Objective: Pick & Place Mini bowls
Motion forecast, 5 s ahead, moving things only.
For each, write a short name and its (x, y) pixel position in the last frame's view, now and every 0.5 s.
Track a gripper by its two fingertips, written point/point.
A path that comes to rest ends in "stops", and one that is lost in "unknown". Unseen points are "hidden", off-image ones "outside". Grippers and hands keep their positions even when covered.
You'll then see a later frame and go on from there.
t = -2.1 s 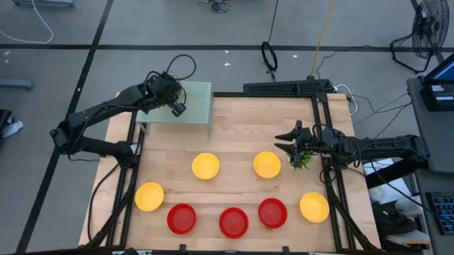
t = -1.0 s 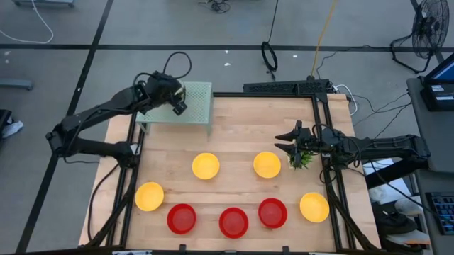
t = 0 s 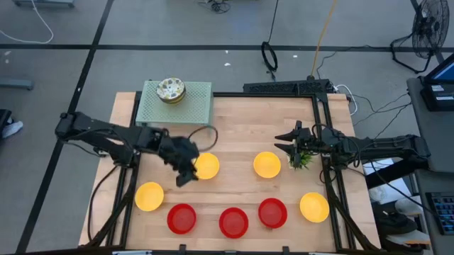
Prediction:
yellow mini bowl: (149, 196) (149, 196) (149, 196) (149, 196) (149, 193) hidden (167, 139) (159, 126) (150, 114) (146, 108) (145, 107)
robot's left gripper: (197, 172)/(198, 179) (169, 186)/(174, 191) (154, 193)/(162, 197) (157, 198)/(164, 202) (164, 199)/(164, 199) (180, 187)/(180, 187) (177, 151)/(177, 151) (170, 129)/(171, 129) (160, 120)/(160, 120) (151, 119)/(152, 119) (152, 113)/(152, 114)

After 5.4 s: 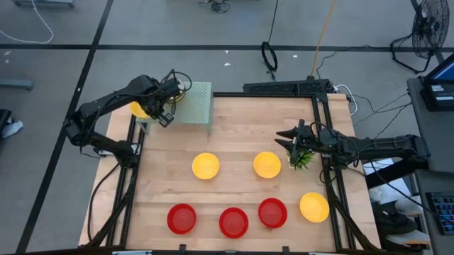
yellow mini bowl: (206, 166) (206, 166) (206, 166) (206, 166) (206, 166) (206, 166) (206, 166) (206, 166) (208, 157) (191, 128) (147, 100)
robot's left gripper: (152, 115)/(153, 116) (149, 113)/(153, 117) (159, 112)/(164, 117) (192, 139)/(194, 145) (207, 161)/(208, 168) (211, 171)/(211, 180) (210, 170)/(211, 181) (210, 171)/(211, 180) (212, 175)/(212, 176) (198, 137)/(198, 138) (160, 108)/(160, 108)

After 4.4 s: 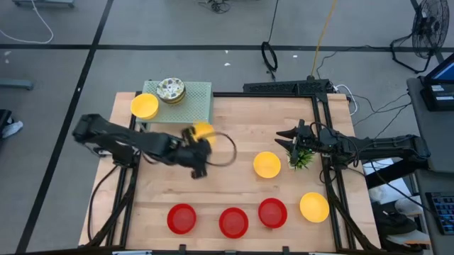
yellow mini bowl: (201, 135) (149, 100) (140, 99) (140, 101) (142, 103) hidden (146, 108) stops
robot's left gripper: (207, 150)/(207, 150) (162, 111)/(162, 112) (152, 109)/(152, 109) (151, 111)/(151, 111) (153, 111)/(154, 111) (150, 106)/(158, 111) (164, 107)/(172, 113) (197, 147)/(202, 155) (200, 202)/(205, 210) (184, 206)/(186, 216) (175, 201)/(178, 210)

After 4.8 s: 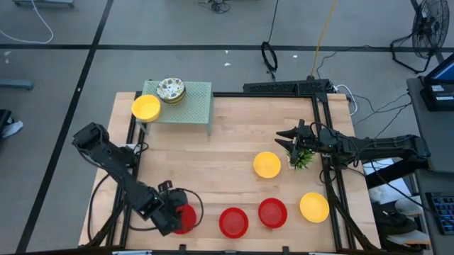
red mini bowl: (182, 219) (187, 214) (193, 210) (200, 188) (207, 144) (200, 119) (199, 113) (199, 111) stops
robot's left gripper: (181, 201)/(183, 212) (174, 198)/(178, 207) (181, 198)/(181, 199) (206, 177)/(206, 177) (205, 129)/(205, 129) (193, 109)/(193, 110) (191, 104)/(192, 105) (188, 102)/(190, 103) (186, 102)/(190, 104) (184, 102)/(190, 105) (202, 104)/(207, 109)

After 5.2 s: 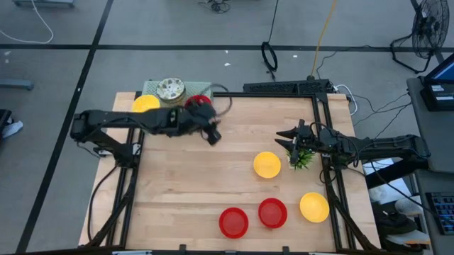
yellow mini bowl: (267, 164) (267, 164) (267, 164) (267, 164) (267, 164) (267, 164) (267, 164) (267, 164) (254, 162) (236, 163) (216, 161)
robot's left gripper: (216, 114)/(220, 120) (219, 152)/(220, 159) (218, 166)/(219, 173) (218, 167)/(219, 174) (218, 162)/(220, 169) (214, 161)/(216, 167) (212, 160)/(213, 167) (211, 160)/(212, 167) (210, 160)/(212, 167) (210, 160)/(212, 167) (206, 160)/(208, 167)
robot's right gripper: (276, 138)/(277, 132) (276, 138)/(277, 132) (276, 136)/(277, 131) (279, 129)/(280, 124) (262, 138)/(265, 131) (256, 166)/(260, 161) (255, 177)/(259, 171) (254, 175)/(256, 170) (252, 174)/(252, 174) (236, 174)/(236, 174) (215, 172)/(215, 172)

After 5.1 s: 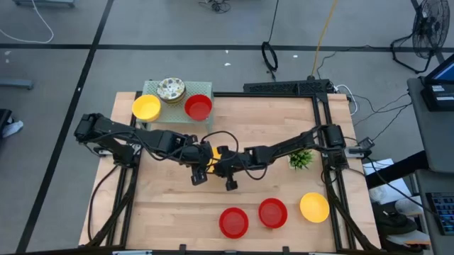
yellow mini bowl: (211, 160) (212, 161) (213, 161) (213, 162) (211, 164) (204, 146) (190, 126) (155, 100) (143, 103) (144, 105) (146, 107)
robot's left gripper: (205, 160)/(207, 167) (203, 160)/(205, 167) (211, 165)/(212, 172) (210, 169)/(210, 175) (209, 172)/(208, 179) (211, 172)/(211, 172) (198, 136)/(198, 136) (166, 106)/(166, 106) (155, 107)/(155, 107) (153, 108)/(157, 110) (153, 100)/(162, 104)
robot's right gripper: (213, 171)/(213, 171) (225, 172)/(224, 165) (250, 165)/(249, 157) (269, 162)/(270, 153) (270, 166)/(270, 158) (269, 168)/(269, 160) (272, 164)/(271, 156) (269, 167)/(268, 159) (266, 165)/(266, 157) (266, 165)/(266, 157) (267, 160)/(267, 152)

